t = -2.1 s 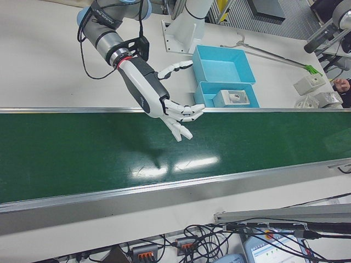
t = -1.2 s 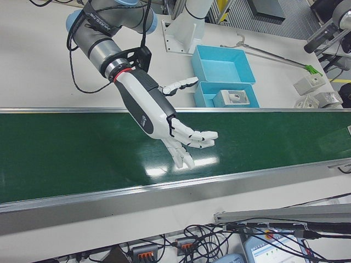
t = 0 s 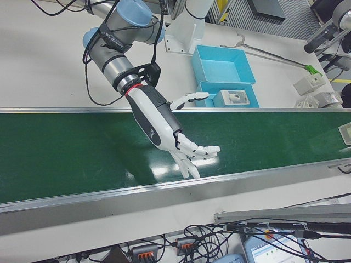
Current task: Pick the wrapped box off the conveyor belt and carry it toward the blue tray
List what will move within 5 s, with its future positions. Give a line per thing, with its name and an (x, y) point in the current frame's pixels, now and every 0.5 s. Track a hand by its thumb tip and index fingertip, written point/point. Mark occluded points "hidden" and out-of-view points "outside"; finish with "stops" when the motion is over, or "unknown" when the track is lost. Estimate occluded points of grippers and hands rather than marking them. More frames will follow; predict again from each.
wrapped white box: (347, 133) (346, 133) (344, 132) (343, 132) (341, 131) (340, 130) (336, 130) (333, 130) (329, 130) (325, 130) (321, 131)
white five-fingered robot hand: (209, 95)/(220, 148) (210, 92)/(222, 145) (211, 90)/(223, 142) (211, 91)/(223, 141) (211, 94)/(222, 141) (211, 97)/(221, 142) (208, 98)/(216, 144) (204, 100)/(212, 146) (202, 103)/(211, 147) (200, 106)/(209, 148) (202, 106)/(210, 148)

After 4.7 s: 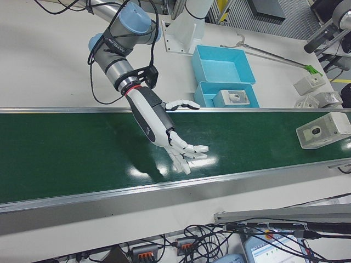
wrapped white box: (324, 130) (319, 131) (315, 131) (311, 131) (307, 132) (300, 132) (294, 132) (287, 132) (281, 133) (274, 133) (267, 133)
white five-fingered robot hand: (200, 107)/(208, 148) (203, 106)/(211, 147) (207, 105)/(214, 146) (208, 106)/(217, 145) (204, 110)/(216, 144) (194, 105)/(202, 147) (184, 100)/(188, 150) (182, 99)/(187, 148) (185, 101)/(192, 145) (199, 105)/(207, 151) (213, 110)/(222, 156)

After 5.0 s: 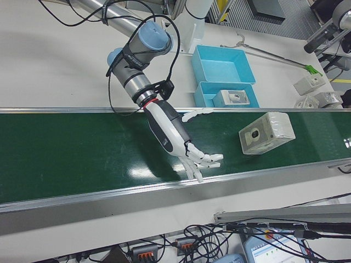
wrapped white box: (267, 133) (260, 134) (253, 134) (245, 134) (237, 135) (229, 135) (221, 135) (215, 134) (209, 131) (211, 117) (219, 94)
white five-fingered robot hand: (213, 111)/(223, 157) (211, 110)/(221, 155) (209, 110)/(219, 154) (208, 110)/(217, 152) (209, 110)/(218, 151) (209, 111)/(218, 150) (209, 112)/(218, 149) (206, 111)/(217, 148) (202, 110)/(214, 146) (205, 97)/(217, 133) (212, 74)/(224, 112)

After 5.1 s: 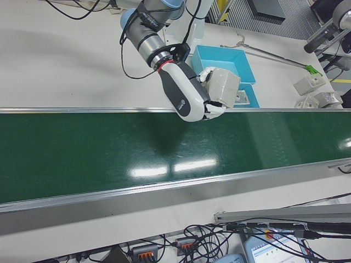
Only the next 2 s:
wrapped white box: (222, 88) (240, 73) (252, 67) (243, 79) (220, 97)
white five-fingered robot hand: (214, 68)/(225, 107) (234, 58)/(246, 89) (249, 53)/(258, 80) (255, 54)/(264, 84) (258, 52)/(275, 84)

